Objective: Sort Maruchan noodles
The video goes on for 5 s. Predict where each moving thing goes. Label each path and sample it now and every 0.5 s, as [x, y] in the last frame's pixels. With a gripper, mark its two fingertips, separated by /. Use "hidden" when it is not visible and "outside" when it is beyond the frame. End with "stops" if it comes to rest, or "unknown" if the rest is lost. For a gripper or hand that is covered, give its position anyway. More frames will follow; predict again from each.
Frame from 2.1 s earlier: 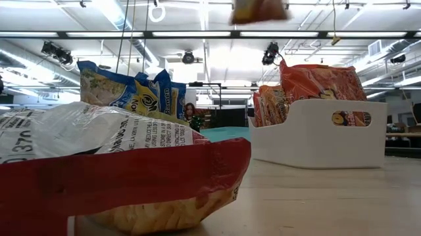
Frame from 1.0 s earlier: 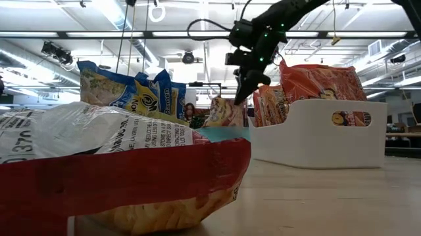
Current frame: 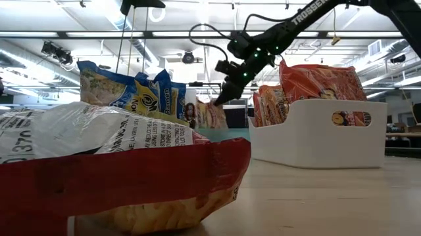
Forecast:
red Maruchan noodle packet: [212, 121] [205, 118] [198, 119] [195, 119] [195, 118] [197, 119] [187, 114] [180, 114] [179, 126] [184, 131] [187, 133]
teal plastic bin: [222, 141] [220, 141] [217, 141] [216, 141] [216, 141] [216, 141] [214, 141] [214, 141] [201, 141] [187, 141] [191, 141]
robot's left gripper: [166, 6]/outside [163, 3]/outside outside [162, 56]/[171, 46] [187, 96]/[195, 87] [189, 116]/[196, 110] [192, 111]/[196, 108] [188, 104]/[193, 102] [170, 115]/[173, 115] [186, 130]/[189, 130] [184, 124]/[186, 124]
robot's right gripper: [214, 103]/[214, 103] [205, 97]/[205, 97] [197, 96]/[197, 96] [196, 96]/[196, 96] [194, 94]/[194, 94] [191, 92]/[191, 92] [215, 57]/[219, 56] [230, 13]/[234, 18] [246, 13]/[248, 18] [259, 15]/[261, 21] [260, 20]/[263, 25]

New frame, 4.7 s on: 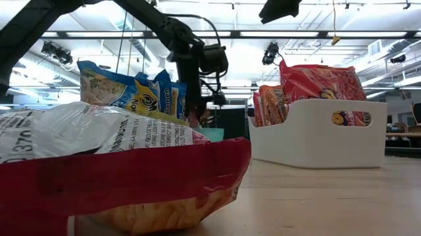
robot's left gripper: [194, 127]/[196, 127] [171, 119]/[173, 119] [164, 124]/[170, 125] [157, 108]/[167, 111] [137, 73]/[147, 75] [121, 122]/[140, 125] [95, 143]/[112, 149] [101, 142]/[116, 146] [96, 152]/[104, 154] [105, 91]/[106, 91] [180, 44]/[180, 44]
robot's right gripper: [260, 17]/[262, 22] [260, 21]/[263, 26] [260, 23]/[264, 28] [262, 27]/[265, 31] [266, 30]/[269, 34] [266, 30]/[270, 35] [265, 30]/[270, 35] [264, 29]/[269, 34] [265, 30]/[268, 34] [272, 29]/[273, 33] [273, 26]/[273, 31]

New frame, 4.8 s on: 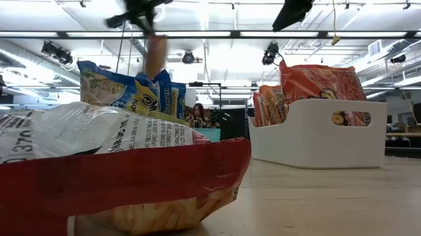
red-orange Maruchan noodle packet: [155, 59] [166, 84] [177, 109] [181, 117] [181, 120] [177, 124] stops
teal plastic bin: [188, 141] [187, 141] [186, 141] [186, 141] [183, 141] [176, 141] stops
robot's left gripper: [153, 44]/[154, 44] [196, 82]/[197, 81] [177, 102]/[178, 102] [172, 103]/[173, 103] [172, 104]/[173, 103] [159, 108]/[161, 108] [155, 112]/[160, 113] [170, 105]/[176, 105] [187, 110]/[200, 108] [189, 131]/[202, 130] [199, 120]/[200, 120]
robot's right gripper: [273, 27]/[273, 31] [279, 31]/[278, 35] [287, 33]/[286, 38] [284, 32]/[284, 37] [282, 30]/[282, 35] [282, 28]/[281, 34] [280, 27]/[280, 33] [280, 27]/[279, 33] [281, 31]/[281, 36] stops

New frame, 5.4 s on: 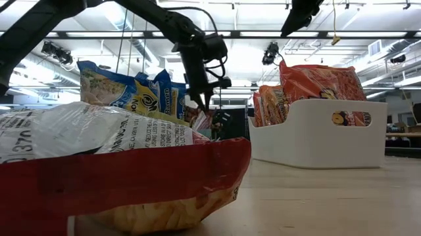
red Maruchan noodle packet: [197, 128] [211, 127] [226, 123] [235, 124] [235, 130] stops
red-orange Maruchan noodle packet: [178, 126] [182, 127] [188, 127] [192, 128] stops
teal plastic bin: [180, 141] [191, 141] [203, 141] [213, 141] stops
robot's left gripper: [207, 114]/[207, 114] [222, 107]/[223, 107] [237, 102]/[238, 102] [238, 103]/[240, 103] [232, 72]/[239, 66] outside outside outside outside outside outside
robot's right gripper: [281, 31]/[281, 36] [281, 31]/[281, 36] [281, 31]/[281, 36] [281, 31]/[281, 36] [283, 31]/[283, 37] [289, 25]/[287, 29] outside/[298, 9] outside/[302, 6] [295, 8]/[296, 20] stops

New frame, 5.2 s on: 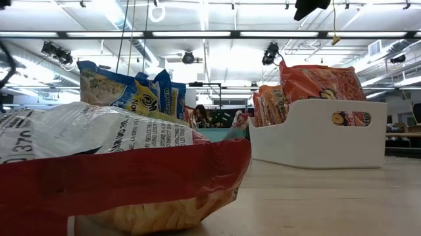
red and white Maruchan noodle packet: hidden hidden [190, 25] [208, 105] [209, 116] [205, 124] [205, 130] stops
yellow plastic bin: [134, 138] [134, 138] [134, 138] [134, 138] [134, 138] [134, 138] [134, 138] [134, 138] [134, 138] [138, 138] [143, 139]
blue and yellow soy sauce ramen packet: [120, 110] [120, 110] [120, 110] [120, 110] [120, 110] [120, 110] [120, 110] [120, 110] [120, 110] [124, 113] [128, 116]
robot's left gripper: outside outside [185, 1]/[185, 1] [211, 84]/[211, 84] [203, 97]/[203, 97] [202, 105]/[203, 104] [203, 105]/[208, 103] [188, 9]/outside outside [93, 124]/[86, 87] [129, 132]/[119, 110]
robot's right gripper: [298, 9]/[297, 20] [297, 13]/[296, 22] [296, 18]/[295, 26] [298, 18]/[296, 26] [300, 18]/[297, 26] [299, 17]/[297, 26] [302, 15]/[300, 25] outside/[296, 11] outside outside outside

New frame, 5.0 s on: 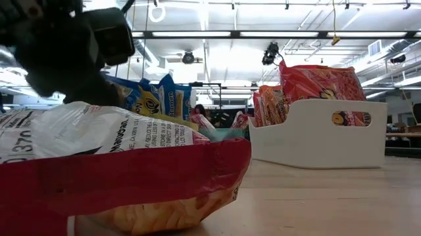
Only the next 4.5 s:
red and white Maruchan noodle packet: [115, 169] [141, 175] [183, 175] [187, 172] [173, 139] [156, 57] [215, 75] [214, 97] [216, 108] [222, 125]
robot's left gripper: [129, 132]/[119, 110] [140, 162]/[125, 136] [155, 128]/[135, 73] [147, 185]/[118, 142] [142, 80]/[141, 76] [180, 21]/[180, 20] [218, 60]/[218, 60] [214, 79]/[215, 79] [215, 91]/[215, 91] [229, 114]/[231, 113]
robot's right gripper: outside outside outside outside outside/[334, 1] outside/[306, 7] [291, 10]/[287, 14] [288, 18]/[285, 22] [290, 19]/[287, 24] [292, 24]/[290, 30]

